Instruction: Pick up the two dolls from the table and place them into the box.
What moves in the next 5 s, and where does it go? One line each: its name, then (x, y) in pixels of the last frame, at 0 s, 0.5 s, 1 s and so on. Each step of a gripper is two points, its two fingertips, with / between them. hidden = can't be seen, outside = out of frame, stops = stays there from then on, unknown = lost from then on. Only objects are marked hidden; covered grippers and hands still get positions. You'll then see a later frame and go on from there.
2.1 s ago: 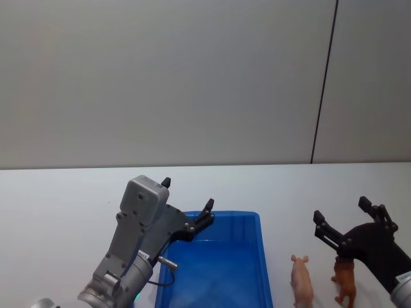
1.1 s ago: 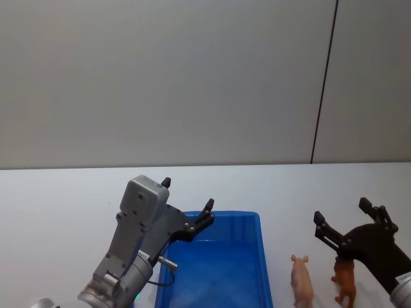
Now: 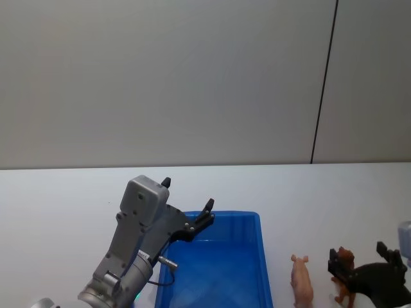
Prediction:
brown toy lion: (345, 277) (345, 277) (345, 277) (341, 267) (312, 266) (267, 271) (221, 277) (203, 280) (193, 282) stops
right gripper: (333, 250)/(380, 243) (334, 264)/(372, 258) (335, 277)/(364, 273) (335, 272)/(355, 268) (313, 263)/(332, 258) (276, 253)/(298, 244) (239, 242)/(264, 229) (245, 242)/(277, 228) (263, 247)/(304, 233) (285, 261)/(328, 250) (287, 277)/(329, 267)

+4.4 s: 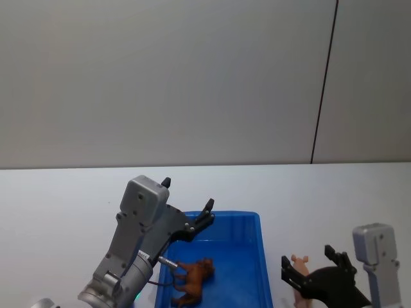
pink toy pig: (302, 282) (302, 282) (302, 282) (300, 271) (286, 258) (254, 251) (235, 261) (232, 265) stops
left gripper: (168, 179)/(211, 200) (168, 179)/(211, 200) (168, 179)/(211, 200) (168, 179)/(211, 200) (168, 179)/(211, 200) (168, 179)/(211, 200) (168, 179)/(211, 200) (168, 179)/(211, 200) (168, 179)/(211, 200) (155, 191)/(199, 212) (138, 208)/(182, 228)
right gripper: (284, 257)/(328, 246) (287, 273)/(328, 263) (289, 284)/(320, 277) (291, 277)/(313, 271) (281, 260)/(302, 253) (256, 239)/(279, 228) (232, 235)/(266, 220) (246, 239)/(285, 225) (270, 242)/(311, 231) (279, 243)/(321, 235) (284, 244)/(326, 236)

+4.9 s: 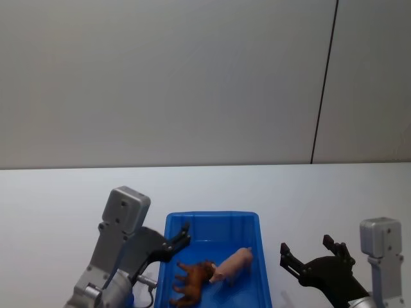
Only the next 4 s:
rounded blue toy: (120, 297) (120, 297) (120, 297) (120, 297) (120, 297) (118, 297) (122, 289) (134, 264) (156, 235)
left gripper: (143, 203)/(187, 223) (116, 231)/(161, 249) (92, 259)/(137, 272) (88, 268)/(135, 280) (97, 272)/(135, 282) (105, 285)/(127, 290) (113, 280)/(129, 284) (126, 255)/(139, 260) (149, 229)/(161, 233)

